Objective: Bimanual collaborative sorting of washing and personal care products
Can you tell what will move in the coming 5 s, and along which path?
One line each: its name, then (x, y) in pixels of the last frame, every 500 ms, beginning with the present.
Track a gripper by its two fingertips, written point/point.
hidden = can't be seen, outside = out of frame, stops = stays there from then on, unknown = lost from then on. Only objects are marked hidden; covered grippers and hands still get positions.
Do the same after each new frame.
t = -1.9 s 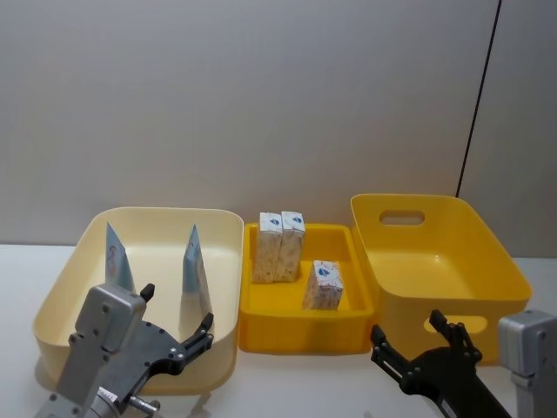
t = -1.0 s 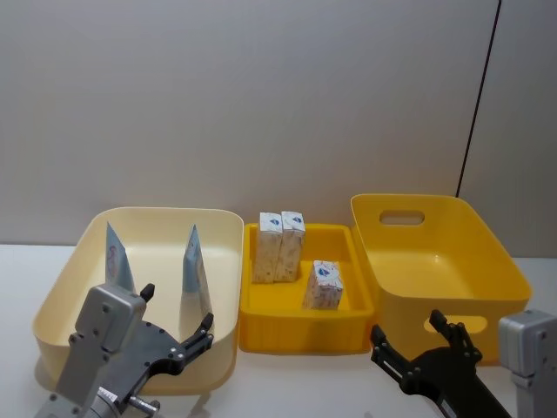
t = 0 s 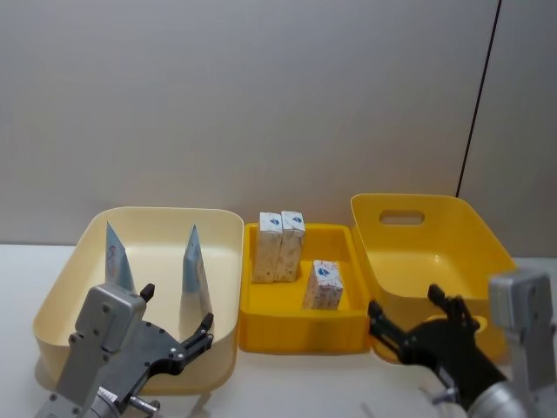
robot's right gripper: (371, 307)/(430, 290) (362, 260)/(421, 246) (327, 275)/(386, 264) (299, 289)/(356, 282) (290, 289)/(346, 282) (293, 291)/(348, 285) (287, 294)/(341, 287) (291, 293)/(344, 287) (295, 291)/(344, 286) (306, 289)/(334, 287) (309, 283)/(331, 281)

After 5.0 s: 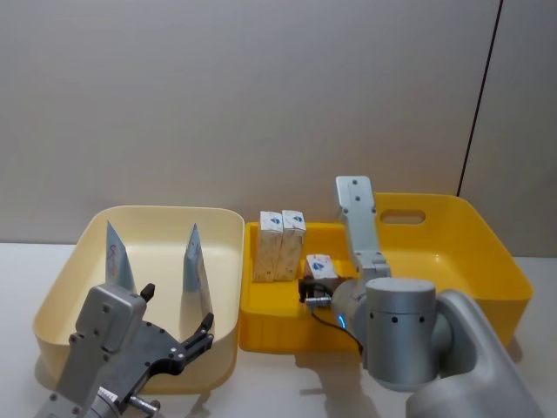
floral tissue pack: (318, 288) (315, 253) (347, 196) (420, 158) (474, 183) (473, 276) (473, 295) stops
robot's left gripper: (155, 285)/(211, 315) (155, 285)/(211, 315) (155, 285)/(211, 315) (155, 285)/(211, 315) (155, 285)/(211, 315) (155, 285)/(211, 315) (155, 285)/(211, 315) (157, 283)/(213, 313) (161, 279)/(216, 308) (157, 274)/(211, 300) (156, 264)/(209, 289)
robot's right gripper: (309, 283)/(331, 281) (307, 240)/(331, 239) (340, 180)/(364, 180) (421, 143)/(447, 143) (473, 162)/(500, 163) (466, 188)/(510, 189) (460, 196)/(519, 197) stops

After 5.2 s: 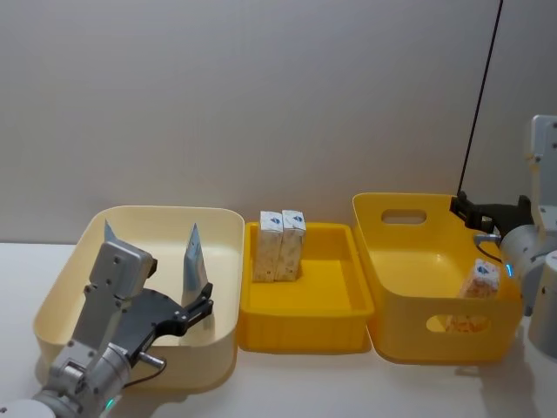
blue and white tube: (195, 286) (195, 286) (195, 286) (195, 286) (192, 286) (190, 286) (189, 286) (189, 282) (187, 266) (194, 191) (200, 137)
robot's left gripper: (157, 260)/(210, 285) (169, 252)/(221, 278) (175, 248)/(226, 273) (174, 245)/(222, 268) (184, 249)/(210, 262) (190, 253)/(202, 259) (190, 254)/(201, 259) (191, 254)/(202, 259) (193, 223)/(205, 229) (201, 148)/(213, 155) (202, 95)/(216, 102)
robot's right gripper: (460, 199)/(519, 201) (460, 199)/(520, 201) (460, 199)/(520, 201) (460, 199)/(520, 201) (460, 199)/(520, 201) (460, 199)/(520, 201) (460, 199)/(520, 201) (460, 199)/(520, 201) (460, 199)/(520, 201) (460, 199)/(520, 201) (442, 191)/(501, 187)

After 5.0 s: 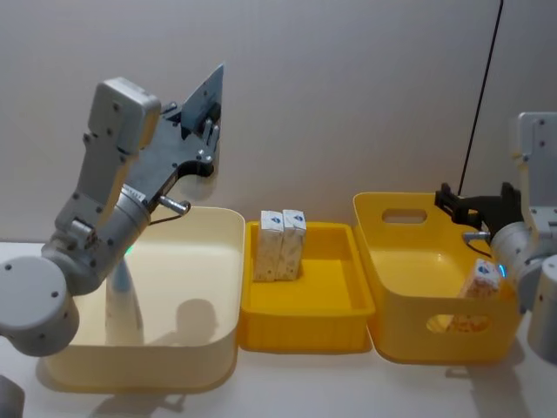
blue and white tube: (200, 137) (207, 123) (213, 122) (216, 126) (213, 127) (211, 126) stops
robot's left gripper: (202, 95)/(216, 102) (207, 81)/(221, 88) (215, 82)/(229, 89) (218, 86)/(231, 93) (214, 87)/(227, 94) (212, 87)/(225, 94) (211, 87)/(224, 94) (211, 87)/(224, 94) (211, 87)/(224, 94) (211, 87)/(224, 94) (203, 81)/(235, 97)
robot's right gripper: (442, 191)/(501, 187) (409, 189)/(465, 176) (374, 189)/(427, 169) (325, 185)/(374, 157) (266, 190)/(310, 155) (206, 193)/(246, 156) (189, 183)/(229, 145) (174, 180)/(210, 145) (172, 174)/(198, 149) stops

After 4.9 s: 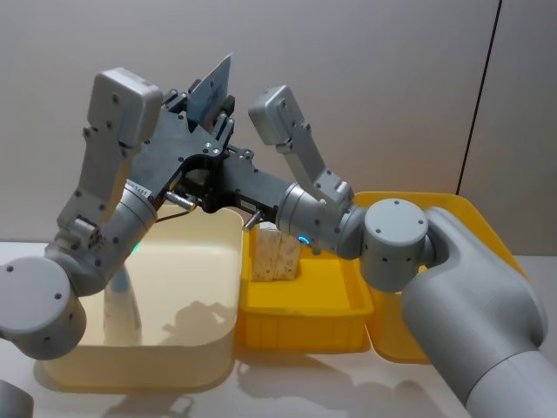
blue and white tube: (205, 126) (217, 121) (264, 106) (330, 102) (396, 98) (440, 111) (431, 133) (431, 147) (436, 155) (420, 178) (389, 211)
robot's left gripper: (206, 83)/(231, 96) (192, 75)/(246, 103) (187, 73)/(250, 106) stops
robot's right gripper: (169, 174)/(196, 149) (183, 165)/(210, 141) (232, 143)/(262, 124) (294, 126)/(326, 111) (363, 125)/(397, 115) (413, 150)/(446, 142) (403, 178)/(433, 170) (405, 190)/(435, 182) (412, 202)/(441, 194) (413, 209)/(444, 201) (409, 213)/(451, 202)

